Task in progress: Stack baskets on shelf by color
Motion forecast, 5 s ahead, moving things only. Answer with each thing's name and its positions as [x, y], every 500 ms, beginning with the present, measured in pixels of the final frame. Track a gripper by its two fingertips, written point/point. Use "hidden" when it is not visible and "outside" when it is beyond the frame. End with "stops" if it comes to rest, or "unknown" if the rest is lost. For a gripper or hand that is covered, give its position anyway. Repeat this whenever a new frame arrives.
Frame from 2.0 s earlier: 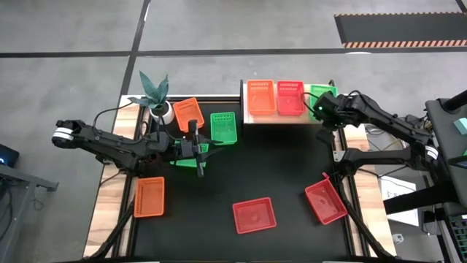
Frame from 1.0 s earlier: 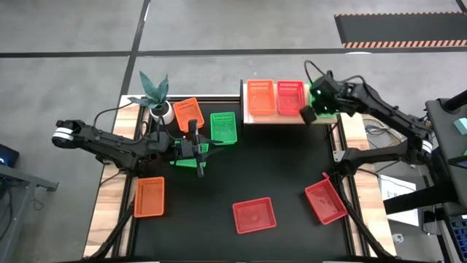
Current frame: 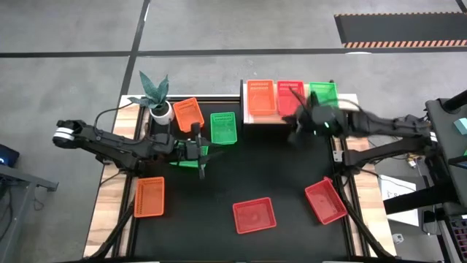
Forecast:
green plastic basket: [223, 128] [223, 128] [223, 128] [223, 128] [224, 130] [226, 133] [227, 136] [249, 131] [256, 131] [248, 141] [240, 148]
left gripper: [225, 145]/[225, 152] [233, 150]/[233, 156] [231, 145]/[231, 152] [225, 139]/[227, 147] [225, 140]/[226, 146] [227, 144]/[228, 148] [230, 148]/[231, 150] [246, 148]/[246, 150] [253, 148]/[253, 151] [247, 156]/[248, 159] [241, 162]/[241, 164]
right gripper: [283, 118]/[285, 123] [282, 142]/[284, 145] [300, 138]/[301, 140] [307, 136]/[308, 138] [307, 137]/[308, 139] [306, 139]/[307, 141] [306, 140]/[306, 142] [316, 146]/[317, 148] [317, 147]/[318, 150] [300, 147]/[301, 153] [275, 147]/[277, 157]

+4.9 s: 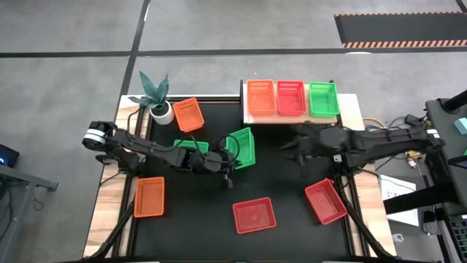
green plastic basket: [240, 148] [240, 148] [241, 148] [238, 148] [237, 146] [248, 139] [274, 120] [309, 97] [319, 97] [323, 94] [322, 93]
left gripper: [241, 162]/[242, 164] [240, 162]/[241, 164] [240, 162]/[241, 164] [240, 161]/[240, 165] [237, 159]/[238, 167] [228, 157]/[227, 171] [225, 157]/[222, 172] [226, 158]/[222, 169] [219, 155]/[217, 166] stops
right gripper: [279, 147]/[281, 156] [261, 149]/[263, 157] [243, 150]/[245, 158] [236, 153]/[238, 158] [240, 154]/[240, 156] [255, 150]/[256, 153] [281, 135]/[282, 137] [311, 115]/[311, 117] [319, 114]/[320, 116] [321, 111]/[322, 113] [320, 109]/[321, 111]

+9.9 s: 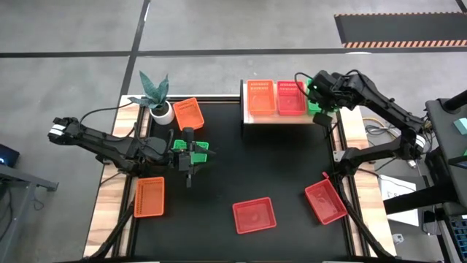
red plastic basket: [254, 215] [254, 215] [254, 215] [254, 215] [254, 215] [254, 215] [254, 215] [254, 215] [254, 215] [255, 209] [257, 203]
left gripper: [216, 153]/[214, 165] [216, 153]/[214, 165] [217, 153]/[214, 165] [219, 154]/[217, 166] [227, 165]/[223, 178] [232, 178]/[228, 193] [237, 196]/[232, 209] [241, 207]/[236, 216] [243, 211]/[238, 217] [245, 209]/[241, 213] [246, 206]/[244, 210]
right gripper: [314, 104]/[317, 110] [307, 108]/[310, 115] [309, 109]/[312, 115] [306, 114]/[308, 120] [295, 131]/[297, 136] [287, 145]/[289, 150] [288, 148]/[290, 153] [290, 149]/[292, 154] stops

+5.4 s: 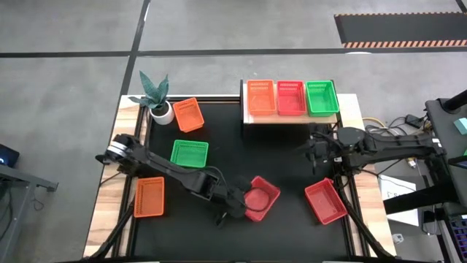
red plastic basket: [258, 199] [274, 152] [282, 105] [287, 88] [287, 87] [286, 89] [286, 91] [287, 92] [295, 91] stops
left gripper: [247, 205]/[246, 207] [263, 165]/[262, 167] [276, 122]/[276, 125] [283, 106]/[283, 108] [284, 103]/[284, 105] [284, 103]/[284, 105] [285, 103]/[285, 107] [286, 102]/[287, 108] [288, 102]/[289, 107] [285, 122]/[285, 127] [256, 142]/[256, 147]
right gripper: [296, 148]/[297, 153] [308, 150]/[309, 154] [314, 149]/[315, 152] [315, 149]/[316, 152] [315, 149]/[316, 152] [315, 149]/[316, 152] [315, 149]/[316, 152] [315, 149]/[316, 152] [315, 149]/[316, 152] [314, 148]/[315, 151] [300, 131]/[301, 134]

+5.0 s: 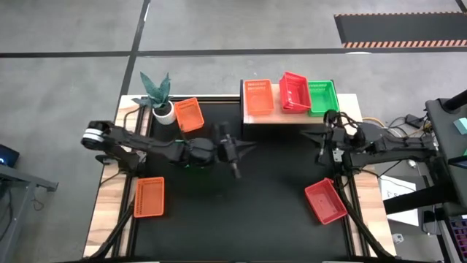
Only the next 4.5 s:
left gripper: [256, 142]/[256, 147] [252, 142]/[252, 147] [247, 142]/[248, 147] [243, 142]/[244, 148] [243, 142]/[244, 148] [243, 142]/[244, 148] [243, 142]/[244, 148] [244, 144]/[244, 149] [229, 151]/[228, 157] [212, 152]/[211, 159]
right gripper: [300, 131]/[301, 134] [292, 116]/[292, 118] [283, 100]/[284, 102] [275, 85]/[276, 86] [274, 87]/[274, 89] [272, 90]/[273, 92] [277, 86]/[277, 88] [293, 100]/[294, 102] [301, 123]/[301, 125] [297, 131]/[298, 133]

